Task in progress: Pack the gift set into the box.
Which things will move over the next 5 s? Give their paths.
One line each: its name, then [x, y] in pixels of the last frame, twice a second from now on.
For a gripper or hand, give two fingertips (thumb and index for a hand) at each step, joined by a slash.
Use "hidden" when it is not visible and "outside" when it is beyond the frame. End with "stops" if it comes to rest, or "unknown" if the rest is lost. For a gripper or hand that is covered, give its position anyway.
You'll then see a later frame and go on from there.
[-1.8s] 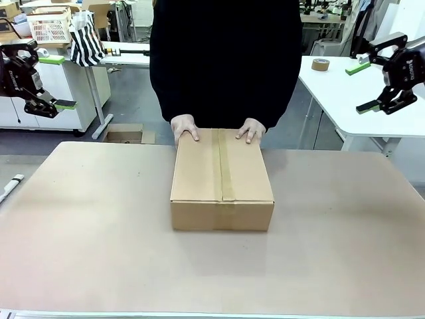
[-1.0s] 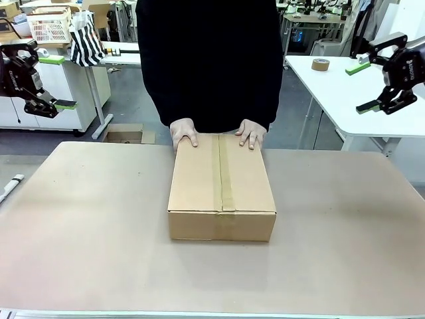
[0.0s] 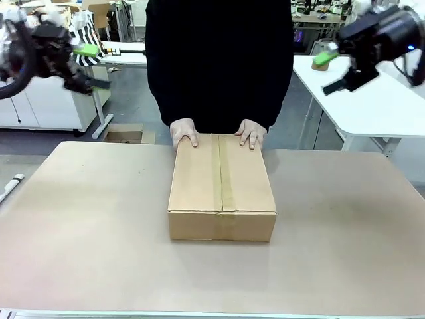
robot's left gripper: [95, 56]/[107, 87] [128, 71]/[140, 78] [138, 81]/[149, 83] [176, 150]/[184, 132] [177, 150]/[184, 132] [192, 178]/[194, 156] [201, 183]/[202, 161] stops
robot's right gripper: [327, 95]/[317, 65] [278, 98]/[268, 98] [270, 101]/[272, 105] [269, 106]/[283, 119] [269, 106]/[283, 119] [270, 108]/[285, 123] [270, 112]/[283, 127] [253, 143]/[263, 164] [242, 168]/[247, 187] stops

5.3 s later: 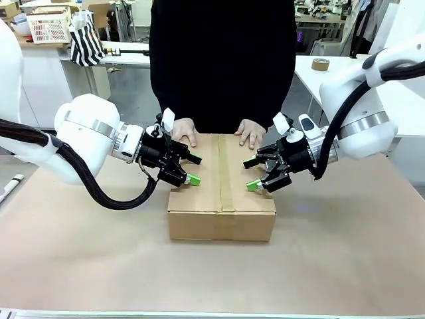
roll of brown packing tape: [321, 64] [321, 64] [321, 64] [321, 65] [330, 61] [309, 58] [264, 57] [240, 58] [245, 61] [244, 69] [242, 77]
hand on the left: [194, 146]/[176, 151] [235, 122]/[232, 130] outside [319, 60]/[317, 68] [328, 55]/[326, 66] [305, 50]/[308, 64] [258, 47]/[268, 64] [230, 52]/[243, 67] [229, 62]/[241, 71] [230, 62]/[240, 66] [230, 62]/[239, 62]
hand on the right: [234, 134]/[241, 145] [253, 125]/[262, 131] [261, 106]/[264, 109] [274, 112]/[277, 115] [276, 108]/[282, 114] [265, 87]/[271, 96] [249, 58]/[253, 70] [247, 46]/[248, 55] [256, 54]/[254, 58] [250, 57]/[245, 65] [245, 60]/[236, 72]

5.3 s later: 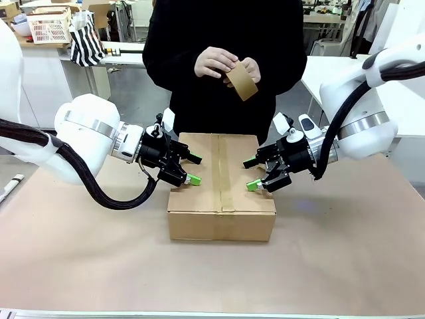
roll of brown packing tape: [241, 81] [240, 82] [238, 83] [228, 100] [227, 115] [228, 123] [227, 129] [227, 134] [227, 134] [226, 132] [225, 126]
hand on the left: [230, 62]/[238, 59] [230, 58]/[236, 61] [230, 59]/[234, 65] [230, 85]/[232, 91] [239, 107]/[246, 117] [238, 140]/[243, 153] [234, 177]/[235, 192] [230, 213]/[228, 230] [233, 205]/[227, 224] [238, 185]/[228, 207] [238, 160]/[228, 183]
hand on the right: [242, 62]/[231, 76] [240, 61]/[233, 74] [235, 62]/[236, 73] [224, 78]/[235, 92] [235, 98]/[242, 114] [235, 108]/[242, 123] [231, 117]/[239, 130] [227, 125]/[236, 136] [226, 124]/[235, 136] [227, 120]/[235, 134] [226, 113]/[234, 127]

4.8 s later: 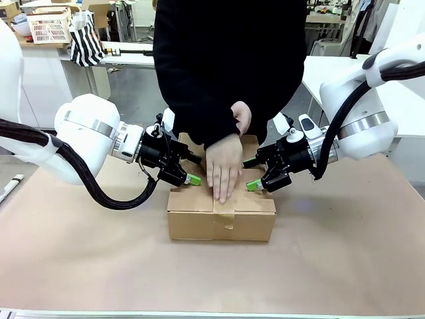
roll of brown packing tape: [226, 130] [224, 120] [221, 118] [218, 125] [226, 129] [241, 130] [256, 133] [267, 139] [265, 142] hidden hidden
hand on the left: [241, 173]/[229, 196] [232, 140]/[227, 163] [227, 127]/[227, 145] [224, 132]/[227, 146] [221, 135]/[226, 147] [217, 135]/[226, 145] [215, 135]/[226, 143] outside outside outside outside
hand on the right: [228, 118]/[235, 133] [222, 106]/[232, 117] [220, 106]/[228, 116] [219, 117]/[225, 125] [226, 121]/[233, 128] [238, 119]/[247, 127] [253, 123]/[261, 132] [268, 135]/[272, 143] [266, 137]/[270, 144] outside outside

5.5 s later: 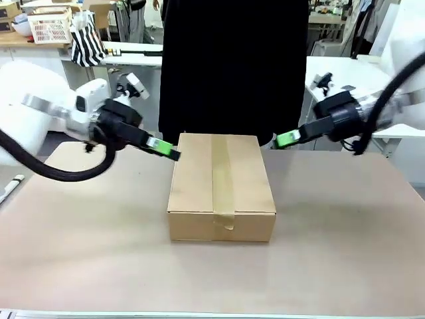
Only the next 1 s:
robot's left gripper: [169, 150]/[179, 155] [109, 126]/[124, 148] [124, 129]/[137, 150]
robot's right gripper: [276, 146]/[280, 138] [345, 133]/[352, 113] [332, 137]/[337, 118]

